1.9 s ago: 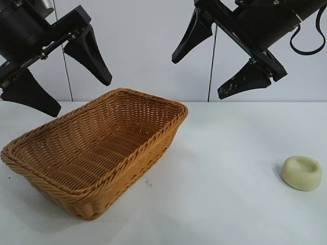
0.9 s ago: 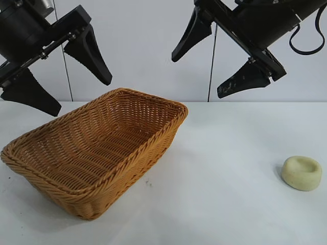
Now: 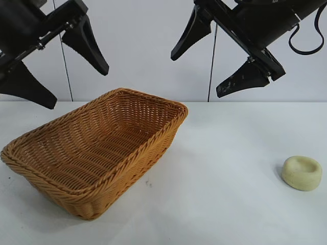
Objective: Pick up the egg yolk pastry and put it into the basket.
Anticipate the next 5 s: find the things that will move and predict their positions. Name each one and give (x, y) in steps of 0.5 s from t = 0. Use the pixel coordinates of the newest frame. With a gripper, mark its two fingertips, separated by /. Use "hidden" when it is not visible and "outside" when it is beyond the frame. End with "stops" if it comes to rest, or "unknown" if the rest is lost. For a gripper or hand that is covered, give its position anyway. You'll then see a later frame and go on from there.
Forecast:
brown wicker basket: (96, 151) (96, 151) (96, 151) (96, 151) (99, 152) (110, 153) (122, 155) (129, 146) (136, 137) (142, 150) (145, 158)
robot's left gripper: (48, 111)/(86, 85) (6, 165)/(52, 134) (0, 177)/(42, 142) (12, 185)/(51, 151) (42, 214)/(78, 182) (47, 200)/(61, 188) (69, 165)/(73, 161) (60, 155)/(65, 153) (69, 135)/(74, 134) (80, 159)/(84, 158) (76, 160)/(89, 156)

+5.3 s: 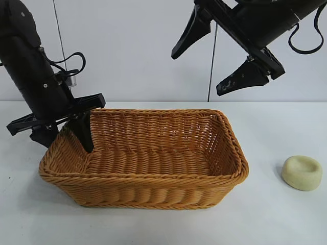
robot's left gripper: (63, 163)/(92, 157) (55, 132)/(86, 127) (43, 78)/(74, 77) outside/(23, 73) outside outside stops
robot's right gripper: (185, 71)/(215, 93) (185, 71)/(215, 93) (185, 71)/(215, 93) (185, 71)/(215, 93) (185, 71)/(215, 93) (185, 71)/(215, 93) (185, 71)/(215, 93) (185, 71)/(215, 93) (221, 84)/(254, 93) (297, 85)/outside (302, 140)/outside

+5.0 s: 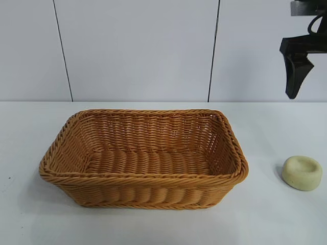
pale yellow egg yolk pastry: (301, 173) (302, 173) (306, 161) (311, 149) (312, 119) (309, 68) (218, 62) (155, 123) (145, 152) (143, 158) (143, 161)
robot's right gripper: (302, 148)/outside (293, 176)/outside (303, 186)/outside (318, 155)/(326, 155) outside (279, 71)/(287, 70) (172, 90)/(180, 89) (150, 156)/(156, 154) (139, 166)/(168, 157) (138, 127)/(170, 118) (136, 65)/(169, 58)

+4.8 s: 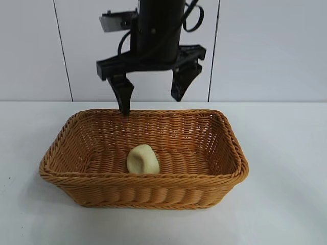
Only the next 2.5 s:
robot's right gripper: (133, 71)/(166, 63) (186, 58)/(217, 53) (276, 51)/(310, 49) (296, 64)/outside outside outside

